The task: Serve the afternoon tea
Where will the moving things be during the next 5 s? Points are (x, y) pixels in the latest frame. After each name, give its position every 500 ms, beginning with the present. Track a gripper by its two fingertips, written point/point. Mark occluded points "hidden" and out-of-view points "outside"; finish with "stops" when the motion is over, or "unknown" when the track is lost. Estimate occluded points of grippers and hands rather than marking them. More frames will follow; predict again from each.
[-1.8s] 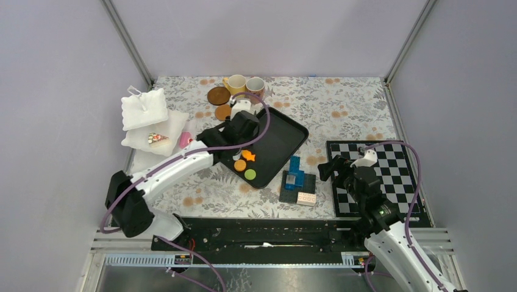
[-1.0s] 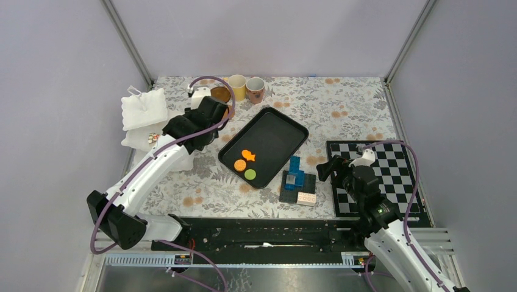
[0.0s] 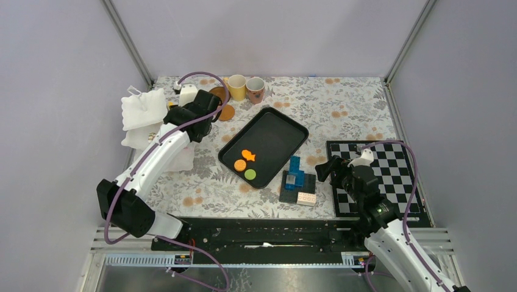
yellow cake slice: (171, 105) hidden hidden hidden hidden (170, 124) stops
metal serving tongs: hidden hidden hidden hidden hidden (234, 161) (239, 167) (244, 166) (247, 165) (247, 167) (247, 169)
robot's left gripper: (176, 130)/(186, 128) (171, 134)/(181, 131) (171, 136)/(182, 133) (170, 135)/(183, 132) (180, 127)/(194, 124) (226, 155)/(239, 154) (230, 176)/(242, 172) (238, 172)/(249, 168) (241, 171)/(251, 167) (240, 171)/(252, 169) (240, 172)/(251, 172)

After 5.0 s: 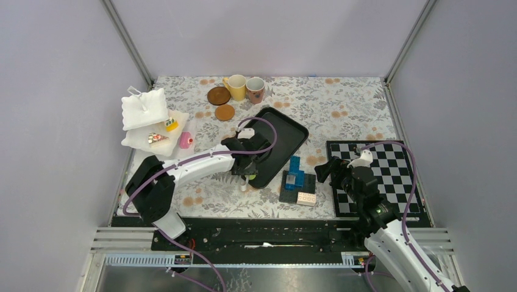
metal serving tongs: (247, 169) (247, 166) (246, 162) (246, 158) (244, 155) hidden hidden hidden hidden hidden hidden
robot's left gripper: (240, 172)/(251, 172) (241, 171)/(250, 171) (241, 168)/(250, 168) (241, 162)/(250, 161) (239, 157)/(248, 156) (234, 147)/(243, 147) (207, 119)/(217, 117) (160, 113)/(171, 110) (156, 115)/(166, 113) stops

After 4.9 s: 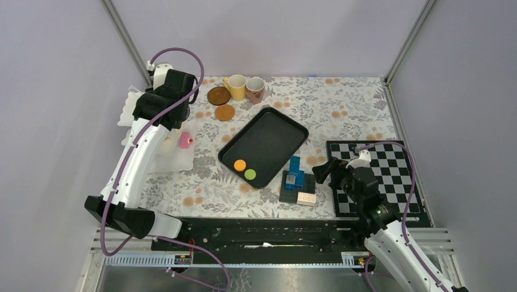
robot's left gripper: (157, 115)/(168, 113) (154, 113)/(168, 109) (190, 112)/(204, 110) (234, 174)/(249, 174) (227, 169)/(240, 171) (224, 167)/(238, 170) (225, 171)/(239, 174) (227, 173)/(238, 176) (228, 171)/(238, 174) (231, 161)/(241, 164) (211, 136)/(223, 136)

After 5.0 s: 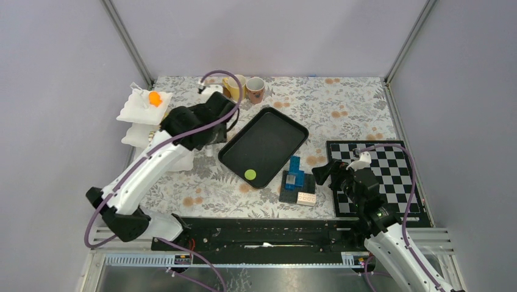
round orange cookie: hidden hidden hidden (129, 104) (130, 106) (130, 108) (132, 110) (134, 112) stops
robot's left gripper: (207, 134)/(219, 134) (162, 127)/(175, 124) (145, 125)/(158, 122) (138, 129)/(150, 125) (137, 132)/(149, 127) (139, 134)/(151, 130) (140, 127)/(159, 120) (166, 133)/(186, 127) (211, 164)/(230, 161) (210, 166)/(230, 163) (190, 138)/(213, 133)
robot's right gripper: (313, 169)/(331, 172) (312, 169)/(330, 172) (312, 169)/(330, 172) (312, 169)/(330, 172) (312, 170)/(330, 173) (312, 170)/(330, 173) (312, 170)/(330, 173) (312, 170)/(330, 174) (307, 174)/(325, 175) (300, 161)/(317, 155) (256, 163)/(274, 152)

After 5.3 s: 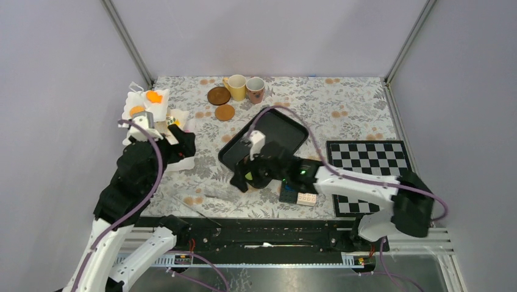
metal serving tongs: (200, 202) (200, 202) (200, 202) (200, 202) (210, 198) (228, 181) (247, 191) (258, 210) (257, 214) (256, 209) (255, 202)
robot's left gripper: (169, 138)/(194, 133) (154, 147)/(180, 140) (157, 150)/(183, 144) (161, 149)/(188, 143) (162, 143)/(189, 137) (181, 132)/(207, 134) (237, 155)/(246, 174) (260, 200)/(259, 221) (257, 194)/(261, 219) (253, 192)/(259, 216) (252, 191)/(259, 214)
robot's right gripper: (231, 181)/(248, 167) (208, 208)/(219, 190) (220, 197)/(224, 188) (220, 193)/(222, 190) (224, 190)/(224, 190) (249, 170)/(249, 170) (270, 180)/(270, 180) (277, 199)/(277, 199) (277, 202)/(277, 202) (270, 193)/(269, 192) (269, 187)/(269, 187)

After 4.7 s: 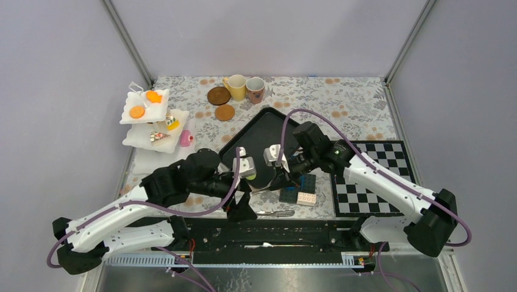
metal serving tongs: (257, 203) (254, 202) (251, 198) (252, 186) hidden hidden (232, 166) (231, 169) (228, 172) (227, 177) (227, 180)
robot's left gripper: (253, 193)/(258, 217) (252, 189)/(260, 212) (252, 188)/(259, 206) (248, 184)/(255, 195) (244, 175)/(251, 183) (239, 168)/(247, 175) (231, 163)/(241, 167) (226, 174)/(236, 176) (225, 166)/(237, 167) (219, 166)/(238, 167) (216, 166)/(238, 165)
robot's right gripper: (270, 188)/(270, 188) (269, 186)/(269, 186) (269, 183)/(268, 182) (266, 178)/(265, 172) (264, 168)/(262, 156) (272, 146)/(282, 128) (294, 132)/(317, 127) (287, 140)/(307, 135) (288, 145)/(307, 140) stops

